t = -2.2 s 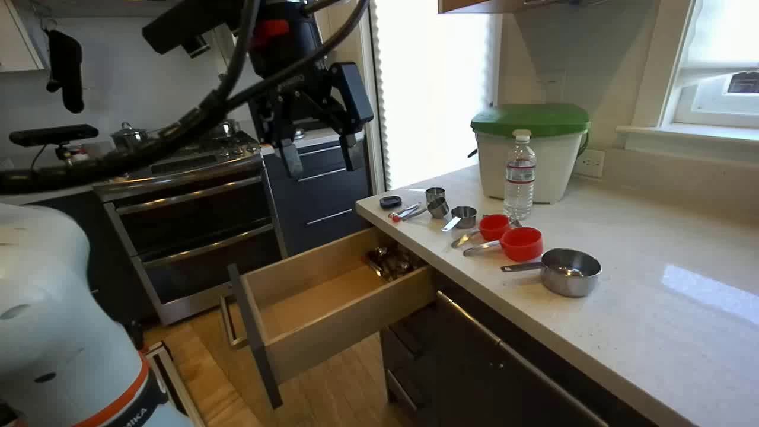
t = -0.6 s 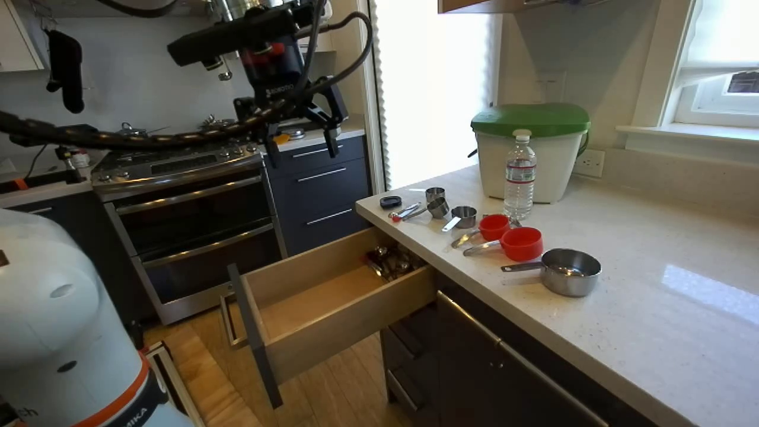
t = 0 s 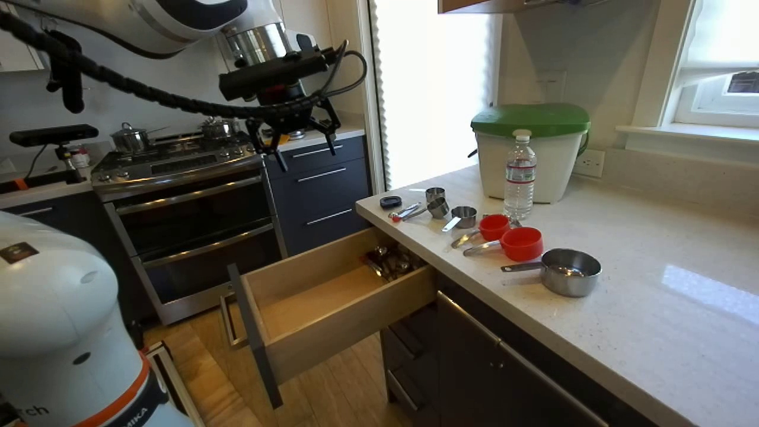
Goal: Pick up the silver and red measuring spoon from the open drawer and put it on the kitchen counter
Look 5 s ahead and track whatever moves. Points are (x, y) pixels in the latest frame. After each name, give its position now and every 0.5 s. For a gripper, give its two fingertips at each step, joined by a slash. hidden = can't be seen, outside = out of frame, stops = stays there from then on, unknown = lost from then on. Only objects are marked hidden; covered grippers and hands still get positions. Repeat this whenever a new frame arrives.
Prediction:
gripper: (335, 156)/(290, 171) (339, 164)/(298, 179) (339, 170)/(299, 184) (341, 210)/(307, 221) (342, 239)/(312, 251) (345, 248)/(317, 260) (349, 250)/(320, 262) (355, 261)/(327, 273) (361, 268)/(345, 276) (371, 268)/(355, 277) (380, 266)/(365, 276)

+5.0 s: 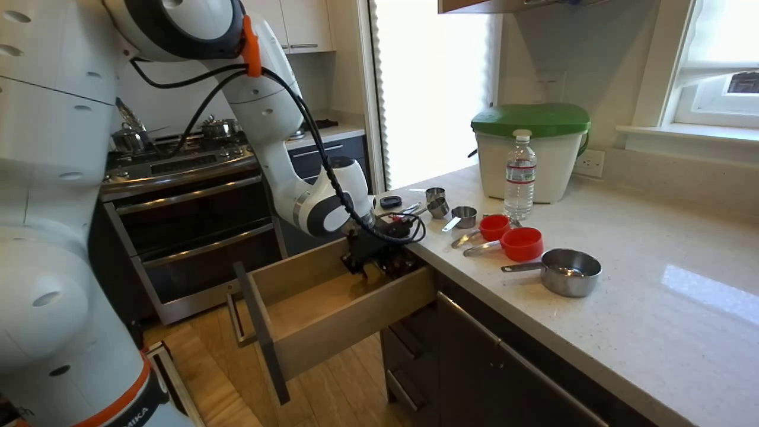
silver and red measuring spoon: (378, 263) (376, 264) (373, 265) (371, 266) (369, 267) (367, 268) stops
wooden drawer with dark front: (334, 308) (332, 310) (330, 311) (327, 312) (325, 313) stops
gripper: (380, 266)/(365, 276) (380, 267)/(367, 276) (376, 267)/(361, 276) (371, 271)/(356, 279) (365, 272)/(348, 279) (357, 268)/(338, 275) (358, 271)/(339, 278) (365, 271)/(345, 278) (371, 270)/(351, 278) (371, 273)/(352, 280) (362, 274)/(345, 280)

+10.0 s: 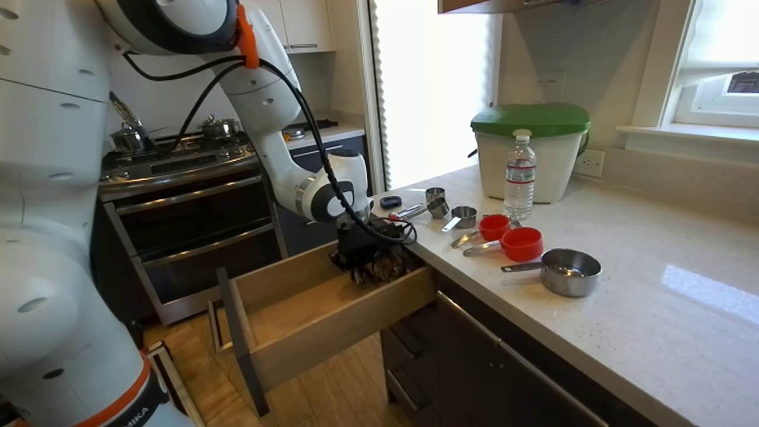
silver and red measuring spoon: (357, 274) (350, 281) (345, 285) (344, 256) (344, 205) (355, 195) (366, 186) (378, 181) (386, 187) (386, 191) (392, 196)
gripper: (360, 275)/(354, 277) (353, 289)/(347, 291) (349, 299)/(342, 300) (347, 262)/(340, 264) (347, 209)/(339, 211) (369, 176)/(361, 176) (370, 177)/(362, 177) (388, 189)/(381, 189) (392, 192)/(385, 192) (390, 195)/(384, 194) (395, 199)/(389, 198)

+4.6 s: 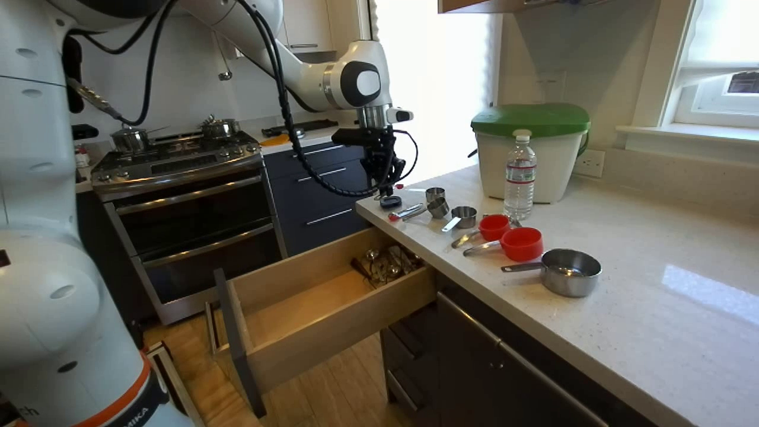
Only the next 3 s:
silver and red measuring spoon: (388, 191) (393, 197) (396, 202) (399, 207) stops
gripper: (391, 195)/(385, 194) (395, 201)/(390, 200) (397, 206)/(392, 205) (400, 207)/(393, 205) (410, 200)/(391, 195) (409, 189)/(383, 185) (385, 187)/(356, 184)

